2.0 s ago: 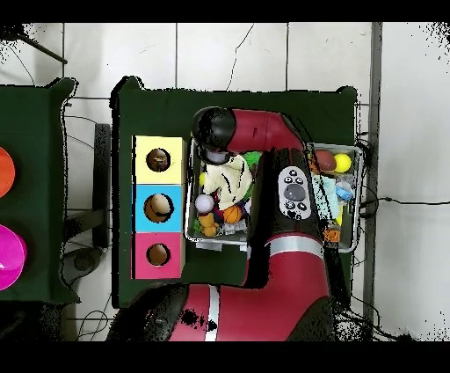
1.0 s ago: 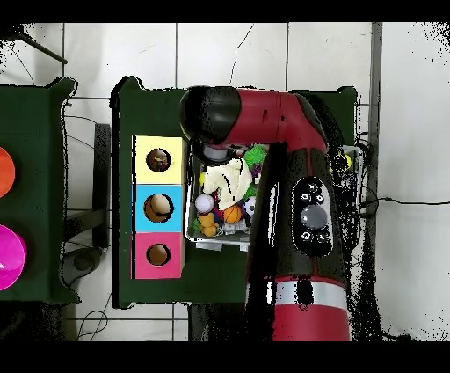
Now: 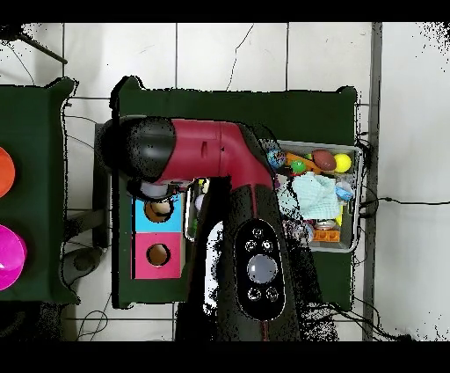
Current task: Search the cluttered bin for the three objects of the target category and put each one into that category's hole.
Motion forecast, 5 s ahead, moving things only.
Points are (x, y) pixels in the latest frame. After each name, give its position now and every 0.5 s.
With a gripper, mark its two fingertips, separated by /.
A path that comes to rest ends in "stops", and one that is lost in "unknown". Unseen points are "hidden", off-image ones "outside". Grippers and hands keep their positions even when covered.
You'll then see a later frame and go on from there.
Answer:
gripper: (174, 181)/(174, 181) (162, 199)/(162, 199) (170, 205)/(170, 205) (171, 214)/(171, 214) (171, 214)/(171, 214) (176, 212)/(176, 212) (211, 194)/(211, 194) (236, 185)/(236, 185) (234, 187)/(234, 187) (230, 185)/(230, 185) (223, 182)/(237, 183)

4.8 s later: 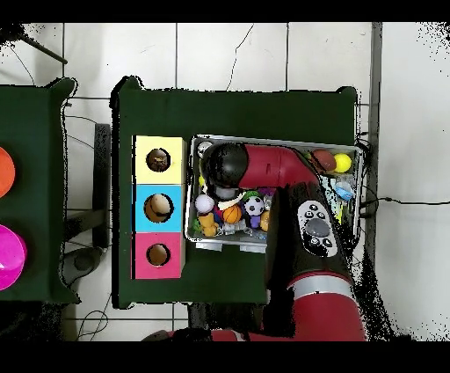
gripper: (228, 183)/(232, 184) (224, 180)/(238, 182) (225, 175)/(239, 177) (232, 169)/(246, 172) (238, 168)/(253, 171) (234, 168)/(248, 171) (233, 166)/(248, 169) (245, 166)/(259, 170) (255, 170)/(269, 174) (254, 173)/(268, 176) (248, 168)/(262, 171)

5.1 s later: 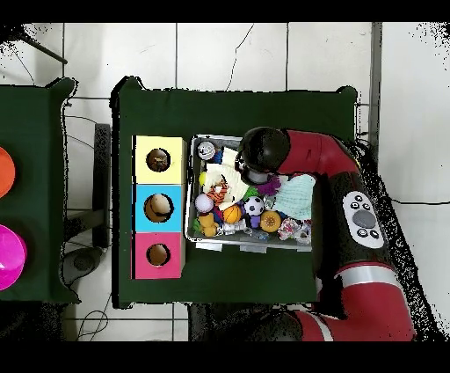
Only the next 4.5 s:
gripper: (248, 168)/(262, 170) (241, 159)/(255, 161) (238, 162)/(252, 164) (231, 179)/(245, 181) (232, 195)/(245, 197) (238, 210)/(251, 213) (239, 228)/(251, 231) (247, 237)/(258, 241) stops

